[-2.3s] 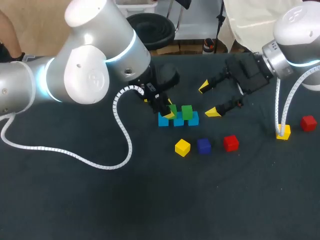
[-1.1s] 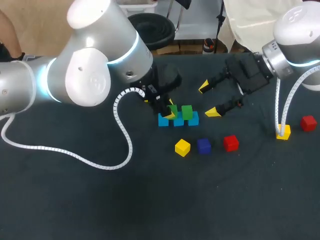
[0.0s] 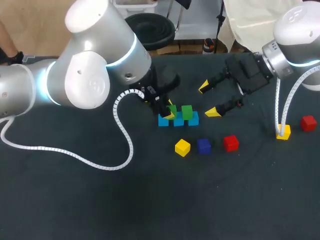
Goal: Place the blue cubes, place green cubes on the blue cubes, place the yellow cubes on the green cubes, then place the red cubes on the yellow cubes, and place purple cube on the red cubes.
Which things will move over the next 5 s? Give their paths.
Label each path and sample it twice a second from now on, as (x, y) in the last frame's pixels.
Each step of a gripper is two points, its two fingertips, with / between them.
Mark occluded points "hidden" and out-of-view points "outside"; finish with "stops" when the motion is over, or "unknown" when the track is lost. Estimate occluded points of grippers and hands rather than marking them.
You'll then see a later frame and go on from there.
robot's left gripper: (170, 108)/(171, 115) (170, 107)/(171, 115) (170, 107)/(171, 115) (167, 97)/(171, 118) (157, 92)/(163, 115) (158, 109)/(160, 118) (145, 97)/(148, 113) (141, 87)/(144, 110) (134, 82)/(136, 103) (133, 82)/(135, 103) (130, 78)/(131, 99)

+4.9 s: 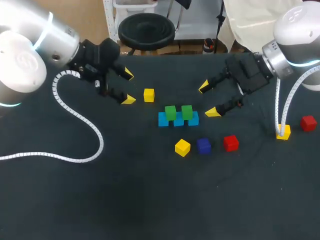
robot's left gripper: (131, 78)/(133, 100) (122, 76)/(122, 98) stops
robot's right gripper: (207, 114)/(201, 92) (208, 113)/(202, 92) (211, 121)/(211, 101) (204, 131)/(207, 107) (189, 151)/(196, 129) (184, 161)/(196, 139) (185, 164)/(198, 142) (177, 166)/(188, 146) (178, 166)/(192, 144) (183, 168)/(197, 145) (181, 168)/(194, 146)

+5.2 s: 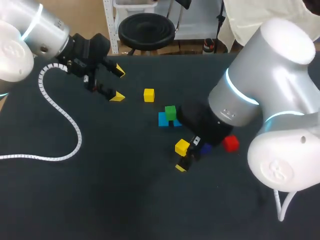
yellow cube: (182, 148) (182, 148) (182, 148) (182, 148) (182, 148) (182, 148) (181, 149) (179, 158) (177, 167) (176, 170) (176, 170)
robot's right gripper: (181, 168)/(193, 146) (181, 168)/(194, 146) (184, 164)/(192, 150) (183, 165)/(192, 147) (183, 163)/(194, 142) (180, 162)/(190, 141) (181, 159)/(186, 147) (180, 172)/(180, 163) (179, 174)/(179, 165) (178, 177)/(179, 161) (184, 184)/(186, 157)

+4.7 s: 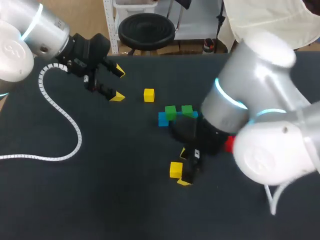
yellow cube: (176, 170) (176, 170) (176, 170) (176, 168) (181, 159) (186, 149) (190, 141) (195, 136) (200, 123) (190, 118) (189, 118)
robot's right gripper: (182, 182)/(184, 158) (182, 183)/(184, 155) (179, 178)/(179, 153) (177, 176)/(177, 161) (180, 169)/(180, 160) (188, 153)/(188, 144) (192, 142)/(192, 132) (194, 144)/(194, 134) (201, 127)/(201, 118) (192, 123)/(192, 114) (191, 122)/(190, 114)

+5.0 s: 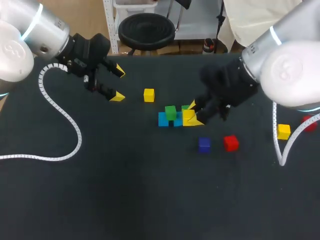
yellow cube: (189, 118) (186, 114) (184, 112) (183, 111) (182, 110) (181, 109) (181, 107) stops
robot's right gripper: (191, 122)/(190, 114) (187, 120)/(186, 111) (185, 116)/(184, 108) (185, 116)/(184, 107) (184, 113)/(183, 105) (183, 113)/(182, 105) (183, 110)/(182, 102) (182, 110)/(182, 102) stops

